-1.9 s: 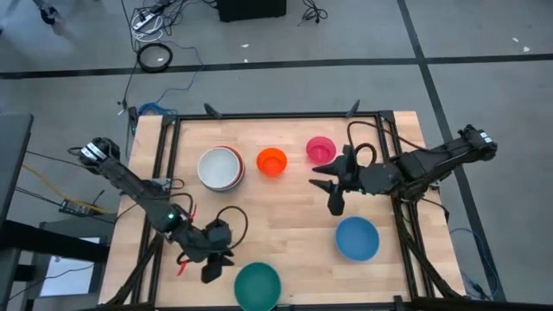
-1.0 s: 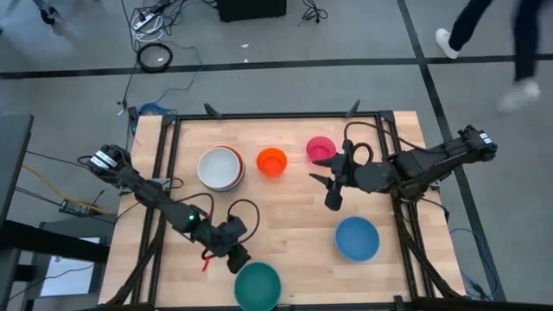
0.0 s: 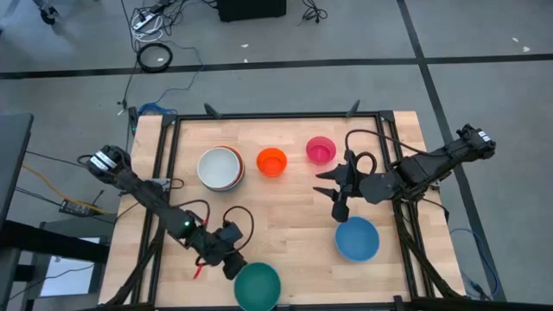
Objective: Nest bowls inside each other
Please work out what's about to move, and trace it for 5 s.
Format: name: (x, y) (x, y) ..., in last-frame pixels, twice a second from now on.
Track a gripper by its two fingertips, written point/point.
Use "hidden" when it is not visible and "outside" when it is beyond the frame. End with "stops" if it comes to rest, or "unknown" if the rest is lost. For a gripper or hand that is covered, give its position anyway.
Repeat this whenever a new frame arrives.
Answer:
green bowl: (257, 287) (257, 287) (258, 283) (255, 261) (239, 219) (223, 176) (218, 167) stops
robot's left gripper: (243, 258)/(246, 264) (245, 266)/(248, 272) (248, 270)/(250, 272) (248, 231)/(248, 231) (215, 162)/(215, 162) (202, 153)/(202, 153) (201, 152)/(206, 155) (199, 152)/(206, 156) (225, 157)/(229, 163) (220, 163)/(223, 170) (221, 166)/(224, 173)
robot's right gripper: (314, 188)/(317, 178) (314, 189)/(317, 179) (314, 189)/(316, 179) (314, 188)/(316, 178) (305, 193)/(308, 183) (300, 198)/(302, 188) (300, 198)/(302, 188) (302, 199)/(304, 189) (336, 221)/(339, 213) (346, 262)/(348, 253) (346, 257)/(349, 248)

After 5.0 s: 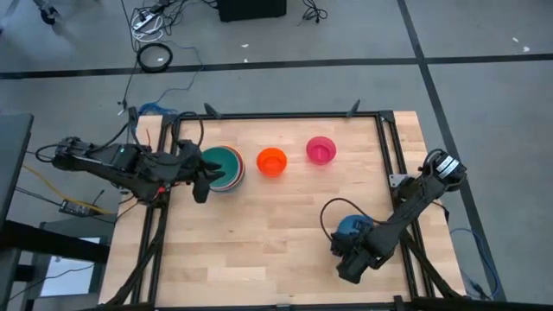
blue bowl: (357, 237) (348, 228) (298, 188) (250, 161) (228, 154) (224, 157) (222, 162) (217, 165) stops
robot's left gripper: (221, 166)/(224, 173) (221, 166)/(224, 173) (221, 164)/(224, 171) (211, 149)/(212, 156) (201, 138)/(201, 146) (201, 138)/(201, 145) (201, 138)/(201, 145) (202, 139)/(203, 146) (202, 139)/(203, 147) (202, 141)/(203, 149) (203, 144)/(204, 151)
robot's right gripper: (346, 257)/(349, 248) (344, 250)/(344, 250) (299, 214)/(299, 214) (251, 180)/(251, 180) (234, 176)/(234, 176) (229, 178)/(229, 178) (229, 182)/(229, 177) (229, 184)/(229, 176) (225, 175)/(226, 168) (256, 176)/(258, 170) (268, 176)/(270, 170)

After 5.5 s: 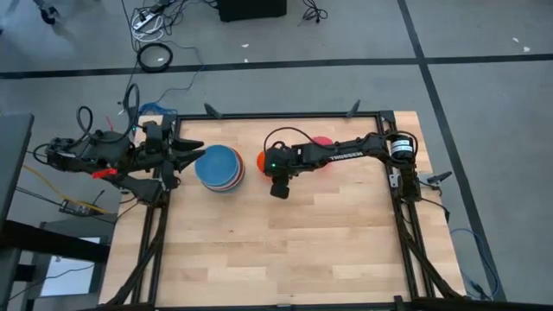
small orange bowl: (271, 162) (271, 162) (271, 162) (273, 157) (250, 151) (234, 155) (227, 155) (220, 155) (217, 162) (217, 166) (218, 167)
robot's right gripper: (273, 179)/(275, 173) (271, 175)/(272, 170) (274, 178)/(275, 172) (274, 172)/(274, 172) (247, 164)/(247, 164) (233, 172)/(233, 172) (226, 173)/(226, 173) (221, 171)/(221, 171) (220, 173)/(220, 170) (241, 173)/(242, 167) (311, 164)/(313, 159)

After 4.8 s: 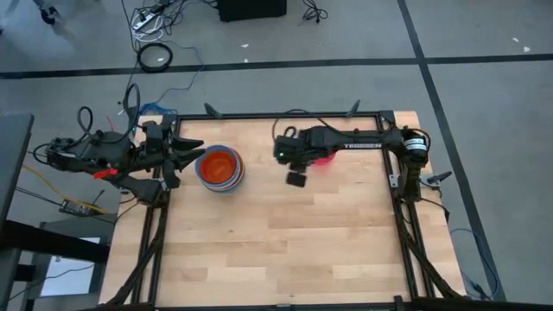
small pink bowl: (321, 150) (321, 150) (321, 150) (317, 148) (260, 146) (225, 155) (217, 164) stops
robot's left gripper: (203, 142)/(205, 150) (205, 147)/(207, 154) (205, 147)/(207, 154) (205, 147)/(207, 154) (204, 143)/(206, 150) (203, 139)/(205, 146) (203, 138)/(205, 146) (204, 141)/(206, 149) (208, 144)/(209, 152) (185, 150)/(182, 162) (156, 151)/(153, 161)
robot's right gripper: (291, 165)/(293, 159) (318, 165)/(320, 160) (314, 163)/(316, 158) (314, 163)/(314, 163) (256, 162)/(256, 162) (222, 175)/(222, 175) (220, 177)/(220, 176) (226, 185)/(226, 179) (264, 216)/(260, 209) (384, 171)/(375, 161) (404, 170)/(397, 161)

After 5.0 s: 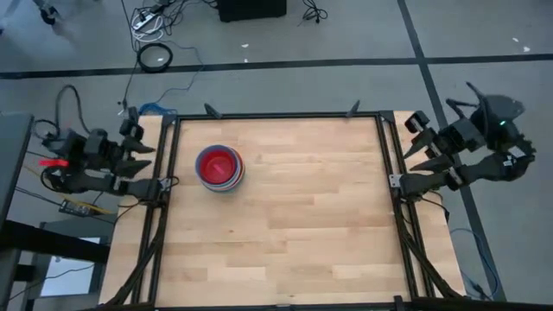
robot's left gripper: (156, 151)/(153, 161) (161, 155)/(159, 165) (169, 160)/(166, 170) (202, 177)/(200, 187) (212, 183)/(211, 192) stops
robot's right gripper: (404, 170)/(397, 161) (420, 173)/(414, 165) (413, 173)/(408, 165) (369, 189)/(366, 182) (351, 197)/(349, 190) (348, 191)/(346, 184) stops

